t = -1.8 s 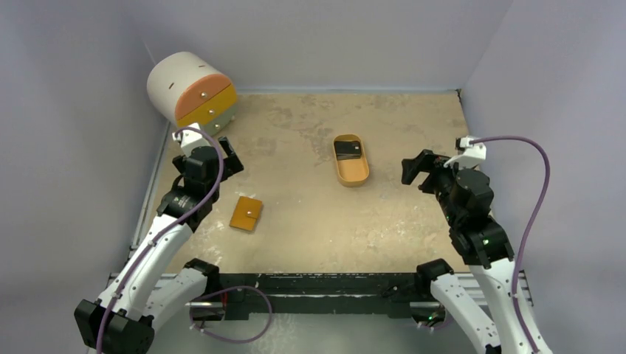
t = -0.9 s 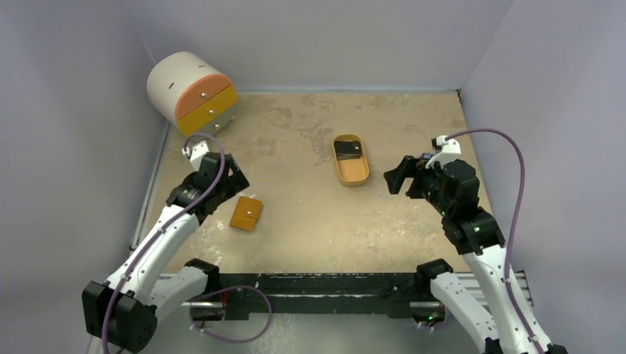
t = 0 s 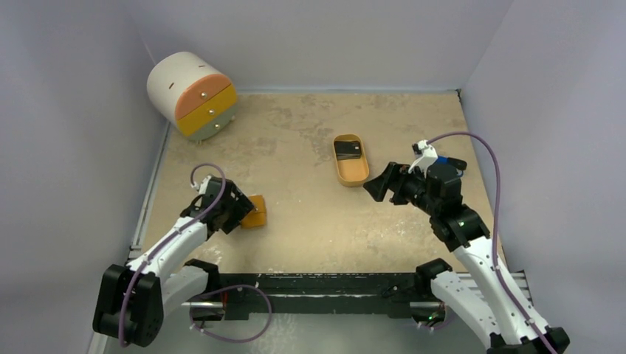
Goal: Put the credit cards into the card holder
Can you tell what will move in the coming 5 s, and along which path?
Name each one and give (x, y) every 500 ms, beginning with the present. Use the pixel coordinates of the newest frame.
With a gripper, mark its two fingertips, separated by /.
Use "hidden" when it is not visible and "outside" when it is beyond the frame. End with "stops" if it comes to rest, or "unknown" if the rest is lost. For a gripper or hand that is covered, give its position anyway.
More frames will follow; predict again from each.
orange card holder: (252, 211) (257, 209) (258, 208) (258, 208) (259, 208) (270, 210) (297, 222) (302, 222) stops
robot's left gripper: (240, 222)/(254, 207) (247, 220)/(261, 207) (228, 213)/(240, 199) (235, 213)/(245, 201) (241, 214)/(249, 204) (252, 210)/(257, 203) (273, 217)/(281, 211) (291, 215)/(298, 210) (289, 219)/(295, 215) (290, 216)/(293, 214) (294, 215)/(295, 214)
robot's right gripper: (365, 184)/(386, 184) (349, 193)/(369, 191) (298, 201)/(317, 194) (271, 194)/(287, 191) (272, 208)/(281, 206) (276, 212)/(276, 212) (311, 230)/(311, 230) (316, 228)/(316, 228) (316, 224)/(325, 223) (306, 217)/(314, 215) (301, 218)/(308, 216)

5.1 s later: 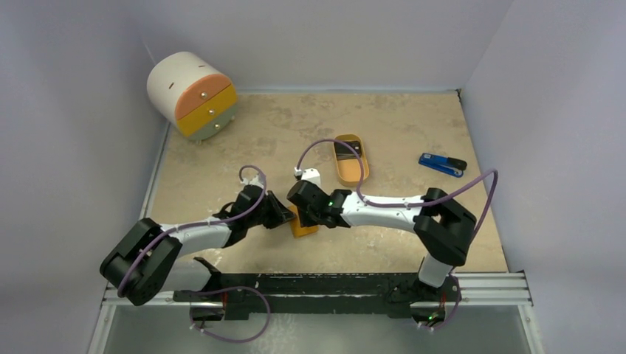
robot's right gripper: (302, 218)/(309, 216) (302, 217)/(309, 215) (303, 217)/(310, 215) (306, 217)/(306, 217) (311, 216)/(311, 216) (304, 215)/(312, 212) (303, 218)/(313, 214) (305, 216)/(312, 213) (308, 215)/(309, 214) (309, 215)/(309, 215) (323, 215)/(323, 215)

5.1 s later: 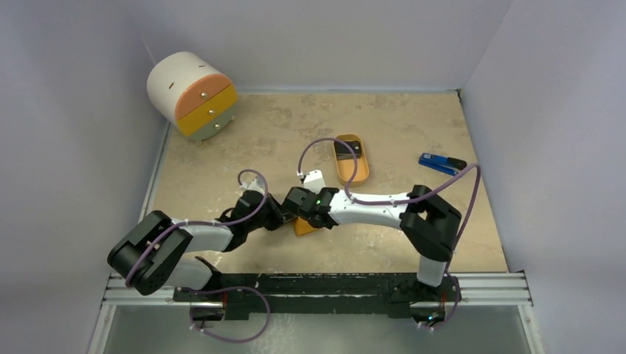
orange card holder: (304, 217) (300, 219) (299, 219) (300, 219) (301, 219) (304, 218) (308, 216) (304, 216) (305, 219) (310, 221) (320, 224)
robot's right gripper: (326, 214)/(326, 214) (326, 211)/(327, 211) (299, 215)/(316, 209) (304, 214)/(316, 209) (316, 213)/(318, 212) (324, 208)/(324, 208) (320, 212)/(320, 212) (317, 212)/(317, 212) (322, 217)/(322, 217) (328, 220)/(328, 220) (350, 236)/(350, 236)

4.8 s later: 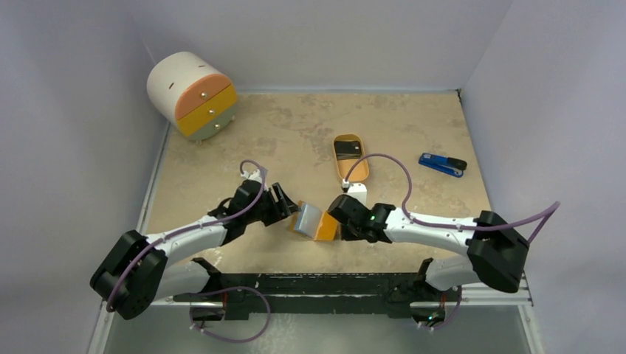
orange card holder: (315, 222) (329, 228) (327, 224) (327, 222) (324, 221) (317, 219) (310, 221) (305, 223) (304, 223) (309, 224) (313, 224)
robot's left gripper: (287, 215)/(299, 209) (291, 214)/(303, 209) (303, 211)/(319, 207) (309, 215)/(326, 212) (313, 212)/(324, 211) (310, 216)/(311, 216) (304, 216)/(305, 215) (299, 218)/(300, 218) stops
robot's right gripper: (346, 232)/(346, 232) (350, 235)/(350, 235) (344, 223)/(344, 223) (341, 219)/(341, 219) (341, 218)/(341, 218) (344, 222)/(344, 222) (340, 223)/(355, 223) (302, 215)/(310, 214) (299, 216)/(306, 216) (306, 223)/(319, 224) (302, 221)/(317, 223)

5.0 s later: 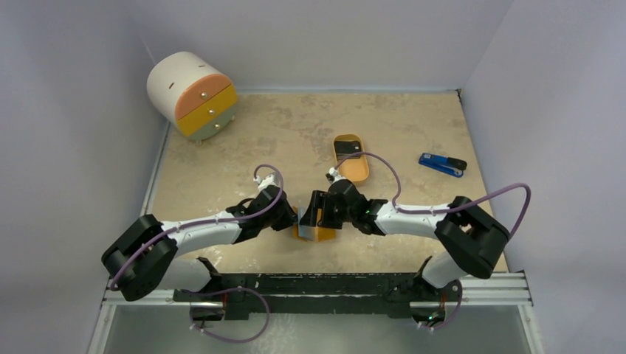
orange card holder: (313, 224) (313, 224) (315, 225) (317, 224) (324, 224) (327, 224) (328, 224) (328, 224) (328, 224) (322, 225) (320, 222)
robot's left gripper: (299, 220)/(300, 219) (299, 220)/(300, 219) (298, 220)/(299, 219) (295, 221)/(297, 220) (280, 210)/(295, 205) (299, 206)/(312, 202) (296, 207)/(310, 204) (322, 197)/(330, 194) (322, 212)/(327, 210) (303, 220)/(309, 218) (299, 222)/(306, 220)
robot's right gripper: (301, 221)/(317, 223) (301, 221)/(317, 222) (311, 224)/(319, 225) (323, 227)/(323, 227) (329, 227)/(329, 227) stops

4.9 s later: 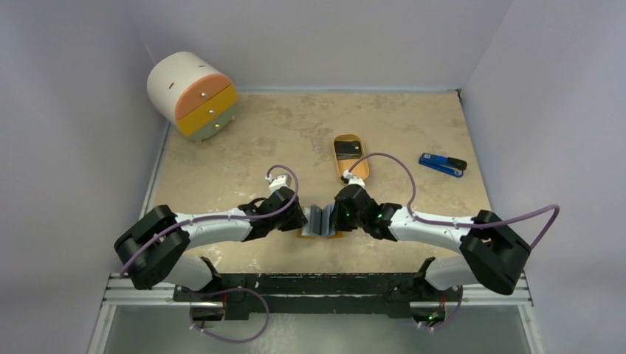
robot's left gripper: (299, 222)/(306, 220) (288, 221)/(299, 219) (290, 206)/(305, 203) (313, 215)/(328, 214) (315, 219)/(330, 218) (311, 218)/(322, 217) (293, 216)/(305, 215) (320, 207)/(325, 207) (317, 219)/(318, 219) stops
robot's right gripper: (327, 223)/(327, 223) (328, 223)/(328, 223) (328, 224)/(328, 224) (328, 224)/(328, 224) (328, 225)/(328, 225) (329, 225)/(329, 225) (329, 225)/(329, 225) (330, 228)/(330, 228) (335, 234)/(339, 235) (332, 230)/(341, 232) (323, 229)/(335, 231)

